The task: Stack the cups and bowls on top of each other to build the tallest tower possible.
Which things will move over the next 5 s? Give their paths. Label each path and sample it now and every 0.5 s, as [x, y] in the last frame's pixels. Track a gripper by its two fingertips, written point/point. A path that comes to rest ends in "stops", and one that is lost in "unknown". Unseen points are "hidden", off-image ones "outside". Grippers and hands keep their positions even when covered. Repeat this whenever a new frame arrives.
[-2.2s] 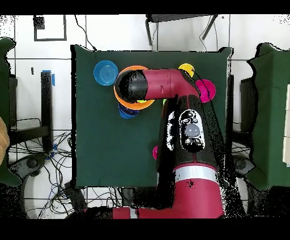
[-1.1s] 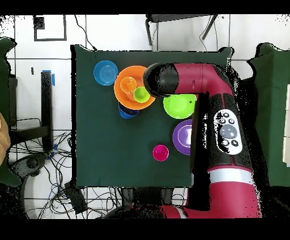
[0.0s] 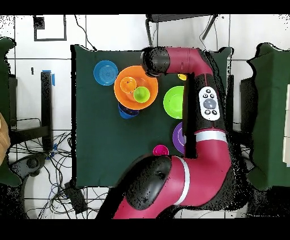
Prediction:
gripper: [152, 57]/[161, 58] [151, 59]/[160, 60] [151, 61]/[159, 62] [152, 60]/[160, 61] [153, 59]/[161, 60] [156, 56]/[165, 56] [161, 58]/[170, 59] [164, 62]/[173, 63] [164, 64]/[172, 65] [167, 63]/[175, 64] [171, 63]/[180, 64]

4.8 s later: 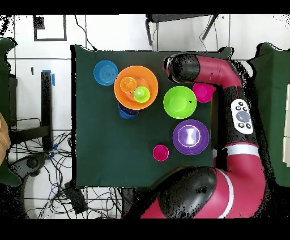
gripper: [171, 63]/[180, 64] [170, 61]/[179, 63] [167, 66]/[176, 68] [170, 70]/[178, 71] [173, 69]/[182, 70] [173, 72]/[182, 73] [175, 72]/[184, 73] [179, 67]/[188, 68] [179, 67]/[188, 68] [178, 68]/[187, 69] [175, 69]/[184, 70]

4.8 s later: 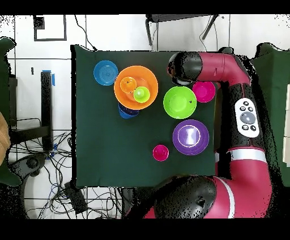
gripper: [177, 68]/[186, 69] [174, 71]/[183, 71] [170, 75]/[179, 76] [169, 77]/[177, 78] [170, 78]/[178, 79] [172, 77]/[180, 77] [179, 74]/[179, 74] [179, 74]/[179, 74] [178, 70]/[178, 70] [173, 65]/[173, 65] [163, 64]/[163, 64]

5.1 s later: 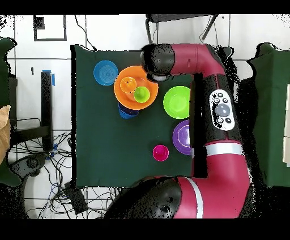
small green cup: [142, 95] [142, 95] [142, 95] [142, 95] [138, 98] [138, 100] [139, 98] [139, 98] hidden hidden [139, 96]
gripper: [159, 66]/[159, 66] [154, 73]/[154, 73] [150, 78]/[150, 78] [146, 80]/[146, 80] [140, 86]/[140, 86] [139, 85]/[139, 85] [139, 82]/[139, 82] [143, 84]/[144, 84] [142, 83]/[150, 84] [140, 83]/[149, 85] [138, 81]/[147, 83]

